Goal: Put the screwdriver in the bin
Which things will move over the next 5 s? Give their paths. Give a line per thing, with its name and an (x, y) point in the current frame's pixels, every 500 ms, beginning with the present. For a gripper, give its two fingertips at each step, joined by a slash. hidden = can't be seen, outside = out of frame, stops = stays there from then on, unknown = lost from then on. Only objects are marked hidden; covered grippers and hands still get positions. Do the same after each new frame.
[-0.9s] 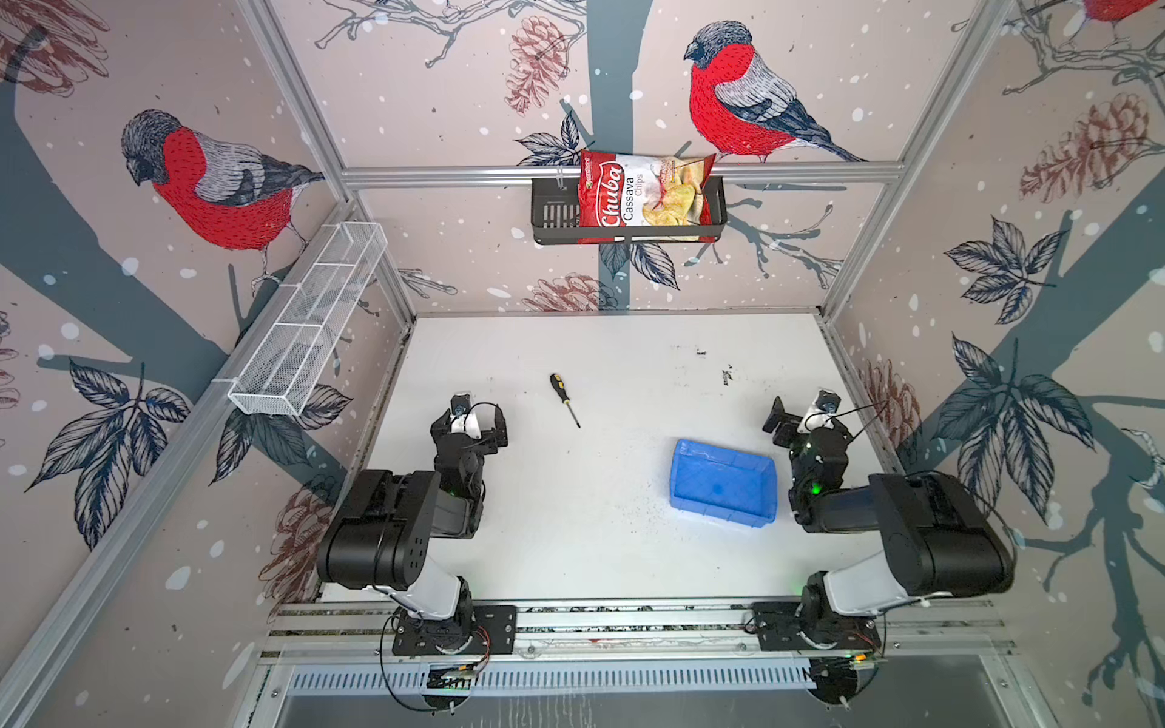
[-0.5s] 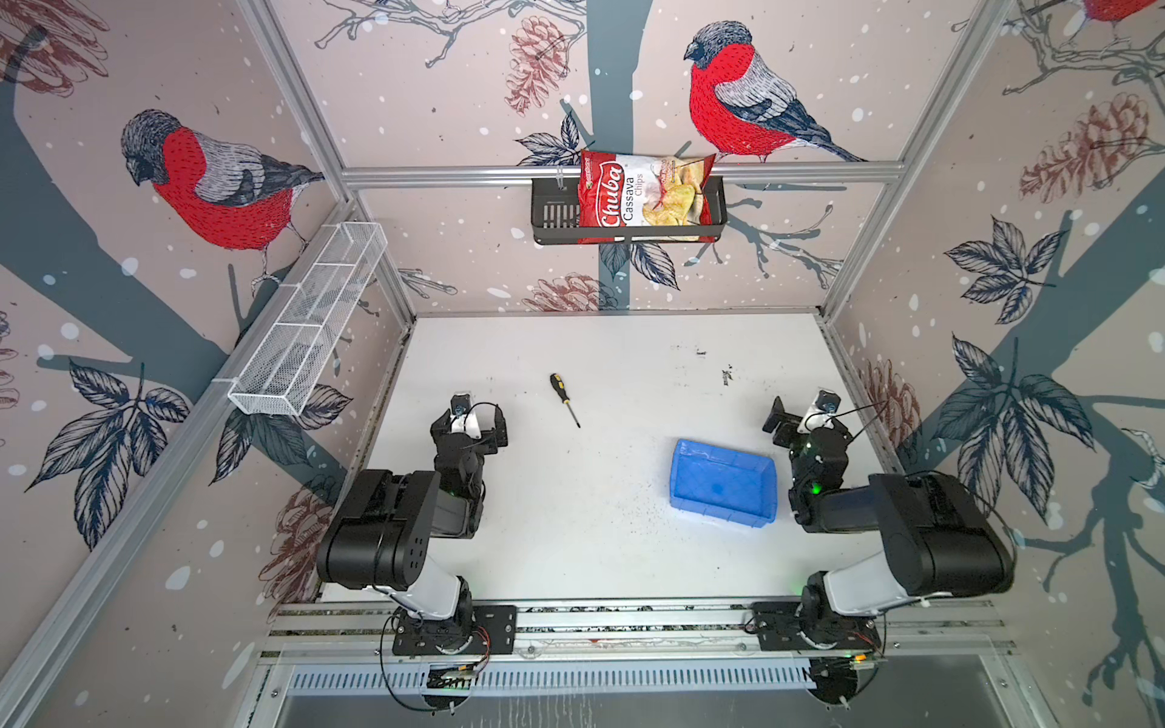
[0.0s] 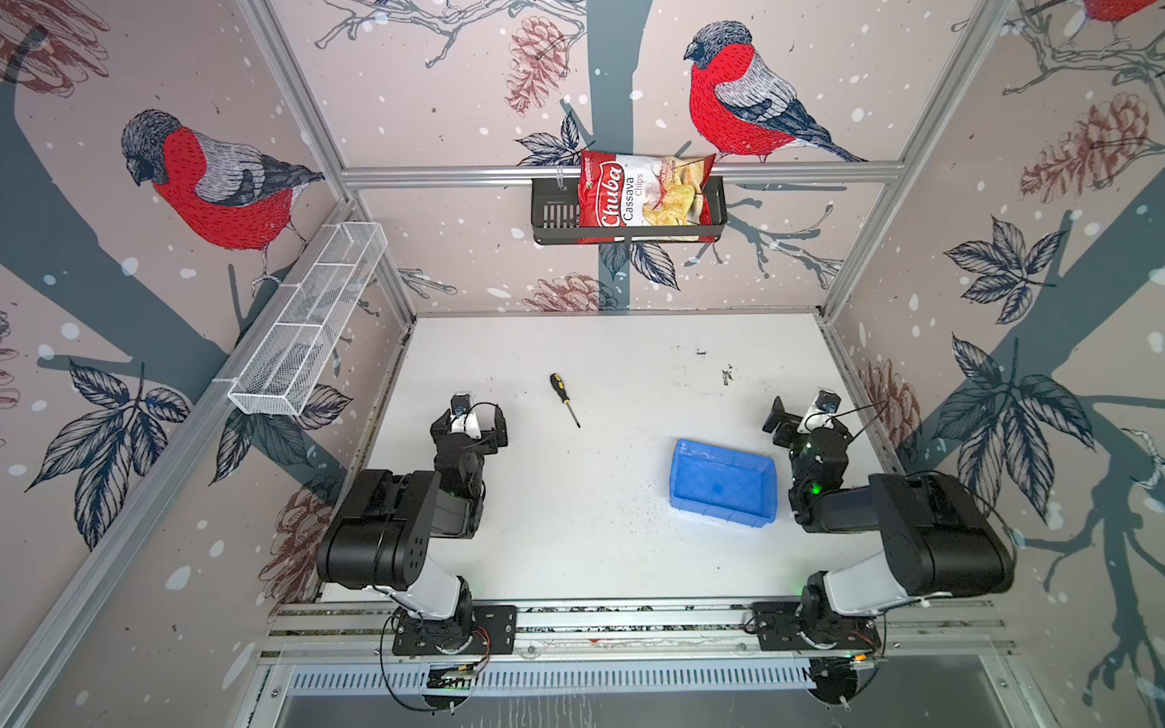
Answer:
black and yellow screwdriver: (564, 399) (564, 399) (564, 399) (564, 399) (564, 399) (564, 399) (564, 399) (563, 400) (568, 390) (585, 382) (606, 372)
robot's left gripper: (453, 410)/(496, 407) (460, 397)/(505, 395) (505, 368)/(548, 370) (549, 365)/(587, 358) (553, 378)/(585, 369) (544, 381)/(565, 374) (549, 385)/(563, 380) (550, 385)/(558, 382) (556, 365)/(564, 363) (577, 354)/(586, 351) (604, 340)/(612, 338)
robot's right gripper: (777, 398)/(822, 408) (782, 385)/(830, 397) (744, 383)/(792, 383) (663, 409)/(700, 387) (623, 429)/(653, 394) (618, 434)/(647, 398) (613, 440)/(641, 404) (611, 437)/(638, 401) (619, 426)/(645, 394) (619, 415)/(643, 389) (619, 390)/(640, 375)

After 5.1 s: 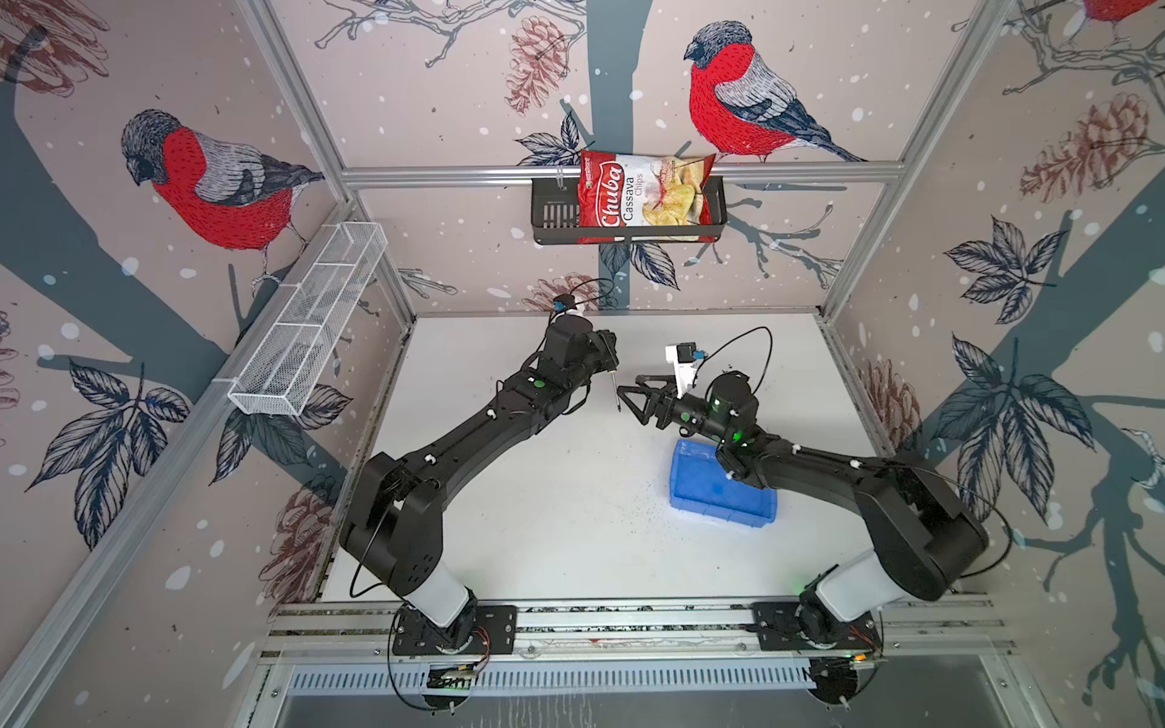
black and yellow screwdriver: (610, 369) (621, 369) (621, 369) (655, 365) (702, 403) (706, 438) (708, 473) (714, 479) stops
robot's left gripper: (606, 339)/(615, 336) (613, 338)/(621, 335) (609, 337)/(621, 332) (594, 334)/(632, 331) (605, 375)/(639, 403) (623, 407)/(641, 453) (622, 418)/(637, 465) (618, 413)/(637, 457) (572, 388)/(604, 421) (487, 392)/(530, 398) (440, 418)/(485, 411)
robot's right gripper: (618, 389)/(635, 377) (619, 383)/(622, 382) (620, 381)/(621, 381) (661, 386)/(662, 386) (718, 420)/(719, 419) (729, 466)/(729, 465) (727, 488)/(727, 487) (719, 487)/(735, 461) (711, 440)/(746, 409) (742, 399)/(788, 388) (760, 406)/(805, 406)

